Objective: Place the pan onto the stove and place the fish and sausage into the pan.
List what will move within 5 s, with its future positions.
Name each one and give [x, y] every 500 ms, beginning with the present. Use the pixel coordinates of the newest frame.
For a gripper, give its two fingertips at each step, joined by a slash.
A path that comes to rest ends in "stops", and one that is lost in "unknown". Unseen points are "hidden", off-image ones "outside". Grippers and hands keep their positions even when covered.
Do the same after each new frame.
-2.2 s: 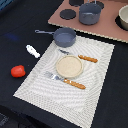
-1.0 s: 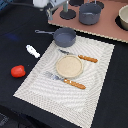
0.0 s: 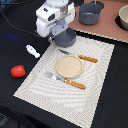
gray frying pan: [63, 37] [63, 37] [63, 37] [63, 37] [63, 37] [63, 37] [64, 36] [69, 32] [64, 22] [64, 12] [66, 5]
gripper: [52, 39]/[63, 32] [51, 40]/[63, 34] [50, 42]/[62, 35] [50, 43]/[61, 37] [50, 44]/[61, 37] [53, 42]/[58, 39] [56, 41]/[56, 41] [61, 37]/[61, 36] [56, 25]/[57, 25] [55, 15]/[56, 15] [60, 7]/[60, 7]

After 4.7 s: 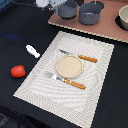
gray frying pan: [65, 8] [66, 3] [65, 5] [65, 7] [65, 9] [66, 10] stops
gripper: [58, 12]/[58, 11] [61, 6]/[61, 5] [62, 8]/[62, 8] [61, 13]/[61, 12] [61, 13]/[61, 13] [60, 14]/[64, 13] [58, 9]/[69, 4] [53, 4]/outside [46, 15]/[59, 8] [35, 33]/[48, 25] [30, 49]/[42, 40]

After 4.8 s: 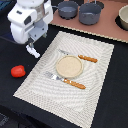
white toy fish: [33, 51] [33, 51] [33, 51] [33, 51] [33, 51] [37, 43] [45, 27] [54, 11] [61, 4] [67, 1] [71, 1]
gripper: [32, 44]/[43, 34] [28, 55]/[40, 45] [27, 58]/[38, 49] [27, 58]/[38, 49] [31, 55]/[37, 50] [36, 49]/[39, 47] [45, 29]/[48, 26] [55, 11]/[58, 9] [63, 2]/outside outside outside

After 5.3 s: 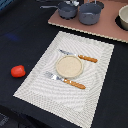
white toy fish: [72, 3] [69, 9] [68, 9] [68, 9] [68, 9] hidden hidden [68, 9] stops
gripper: [74, 3]/[76, 1] [74, 3]/[77, 1] outside [66, 5]/outside [59, 17]/[72, 11] [49, 32]/[64, 25] [41, 46]/[54, 36] [36, 53]/[44, 41] [26, 62]/[32, 47] [26, 64]/[27, 49] [21, 70]/[21, 54]

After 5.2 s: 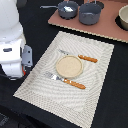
red toy sausage: [18, 71] [18, 71] hidden hidden hidden hidden hidden [52, 18] [58, 10] [62, 3] [64, 0]
gripper: [20, 71]/[21, 56] [21, 76]/[22, 61] [19, 80]/[21, 64] [19, 79]/[21, 66] [21, 77]/[21, 68] [31, 62]/[31, 53] [42, 38]/[40, 31] [55, 24]/[51, 18] [64, 12]/[59, 8] [68, 4]/[62, 0] [70, 1]/outside

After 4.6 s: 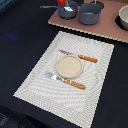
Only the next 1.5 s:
red toy sausage: [62, 2] [65, 0] [63, 7] [66, 9]
gripper: [68, 3]/outside [71, 0]/outside outside outside

